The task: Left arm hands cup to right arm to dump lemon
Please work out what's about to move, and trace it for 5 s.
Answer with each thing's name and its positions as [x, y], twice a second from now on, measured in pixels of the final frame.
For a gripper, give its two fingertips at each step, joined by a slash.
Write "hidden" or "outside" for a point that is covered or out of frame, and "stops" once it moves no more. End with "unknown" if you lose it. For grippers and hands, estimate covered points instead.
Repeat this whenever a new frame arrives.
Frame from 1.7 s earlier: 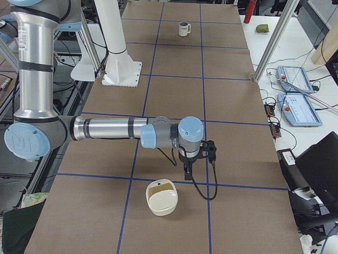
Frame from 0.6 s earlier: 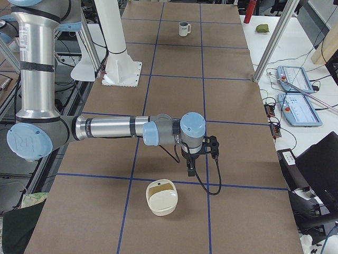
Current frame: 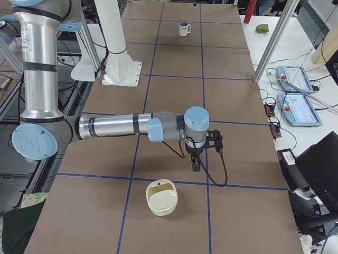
white mug: [184, 29] [184, 29] [184, 29] [184, 29] [184, 29] [187, 28] [195, 24] [200, 32] [206, 41] [210, 52] [209, 55]
robot's left gripper: [195, 5]/[194, 9] [188, 15]/[189, 18] [185, 19]/[186, 23] [184, 22]/[184, 27] [183, 26]/[184, 28] [184, 28]/[184, 28] [193, 23]/[193, 23] [199, 23]/[199, 23] [203, 39]/[203, 39] [207, 49]/[207, 49] [206, 53]/[206, 53]
robot's right gripper: [193, 150]/[195, 168] [195, 148]/[198, 165] [195, 147]/[198, 165] [195, 145]/[198, 163] [195, 143]/[199, 161] [196, 140]/[201, 157] [204, 128]/[210, 144] [213, 110]/[221, 123] [212, 90]/[221, 99] [201, 77]/[209, 84] [192, 68]/[200, 75]

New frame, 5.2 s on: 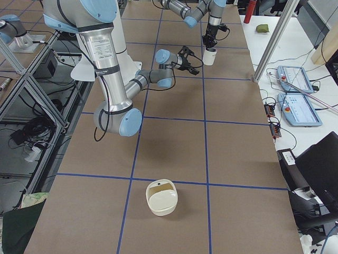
white mug: [209, 57] [206, 59] [203, 61] [200, 63] [197, 65] [196, 66] [198, 68] [199, 70] [201, 85] [194, 108] [181, 131]
robot's left gripper: [206, 54]/[206, 54] [203, 56]/[203, 56] [199, 59]/[199, 59] [194, 61]/[195, 62] [192, 62]/[193, 63] [192, 63]/[193, 63] [193, 59]/[198, 62] [202, 50]/[210, 54] [207, 46]/[215, 49] stops
robot's right gripper: [191, 65]/[199, 73] [190, 63]/[198, 70] [192, 64]/[199, 71] [192, 64]/[200, 71] [192, 64]/[200, 71] [193, 65]/[199, 72] [193, 66]/[199, 72] [196, 68]/[202, 75] [201, 84]/[206, 92] [193, 105]/[198, 115] [180, 132]/[184, 147]

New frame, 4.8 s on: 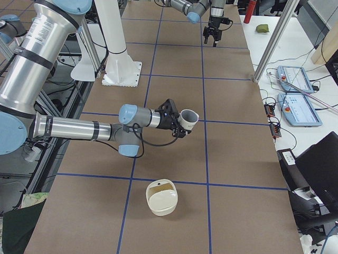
white mug: [187, 121] [174, 145] [162, 160] [156, 166] [155, 167] [157, 165] [159, 163] [161, 163] [161, 162] [161, 161] [161, 159]
yellow lemon slice: hidden [165, 156] [159, 160] [153, 164] hidden hidden hidden [163, 188] [162, 182] [160, 175] hidden
robot's right gripper: [186, 119]/[191, 131] [172, 142]/[175, 159] [162, 152]/[162, 170] [154, 157]/[153, 174] [157, 156]/[154, 172] [160, 155]/[156, 168] [165, 155]/[159, 165] [168, 157]/[162, 162] [170, 159]/[163, 160] [168, 158]/[161, 155] [167, 156]/[160, 152]

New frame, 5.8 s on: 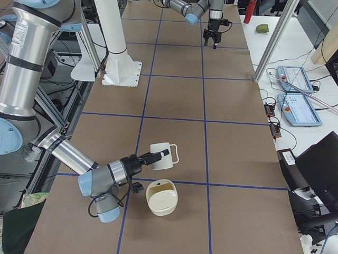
white mug: [162, 156] [163, 158] [174, 150] [188, 140] [201, 131] [218, 113] [234, 93] [226, 83] [218, 73] [210, 63] [210, 60]
robot's left gripper: [206, 48]/[214, 50] [206, 48]/[214, 51] [206, 48]/[214, 51] [206, 48]/[213, 51] [206, 48]/[213, 51] [206, 48]/[214, 51] [207, 48]/[214, 51] [208, 47]/[215, 50] [210, 44]/[218, 47] [213, 39]/[221, 41] [211, 41]/[218, 42]
robot's right gripper: [169, 151]/[163, 151] [168, 149]/[164, 156] [167, 151]/[166, 164] [175, 144]/[176, 161] [198, 124]/[199, 142] [220, 110]/[222, 126] [231, 90]/[234, 103] [226, 80]/[230, 88] [215, 75]/[220, 79] [209, 66]/[213, 69] [209, 62]/[213, 65]

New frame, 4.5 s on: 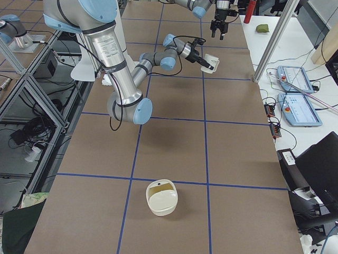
white mug: [210, 63] [210, 60] [209, 58] [209, 58] [209, 58] [209, 58] [209, 58] [210, 56] [212, 55] [215, 51] [224, 41]
robot's left gripper: [213, 39]/[221, 41] [211, 41]/[218, 42] [206, 45]/[212, 46] [205, 48]/[210, 49] [207, 50]/[211, 51] [207, 53]/[210, 54] [206, 54]/[208, 55] [207, 54]/[208, 55] [207, 55]/[207, 55] [214, 48]/[214, 48] [228, 36]/[228, 36]
robot's right gripper: [209, 66]/[213, 69] [209, 62]/[213, 65] [209, 60]/[213, 63] [209, 60]/[213, 63] stops

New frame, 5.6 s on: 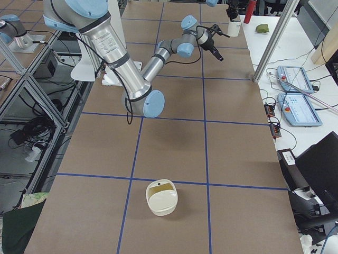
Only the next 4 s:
white mug: [234, 28] hidden hidden [189, 27] [187, 27] stops
robot's left gripper: [231, 26]/[231, 26] [215, 22]/[216, 22] [198, 19]/[198, 20] [190, 24]/[190, 24] [185, 24]/[185, 25] [184, 20]/[185, 25] [190, 10]/[188, 15] outside/[192, 4] outside/[193, 2]
robot's right gripper: [217, 53]/[222, 60] [222, 56]/[226, 67] [211, 70]/[214, 81] [200, 82]/[204, 93] [198, 87]/[203, 98] [198, 89]/[203, 100] [194, 104]/[198, 117] [181, 132]/[184, 148] [174, 154]/[176, 172]

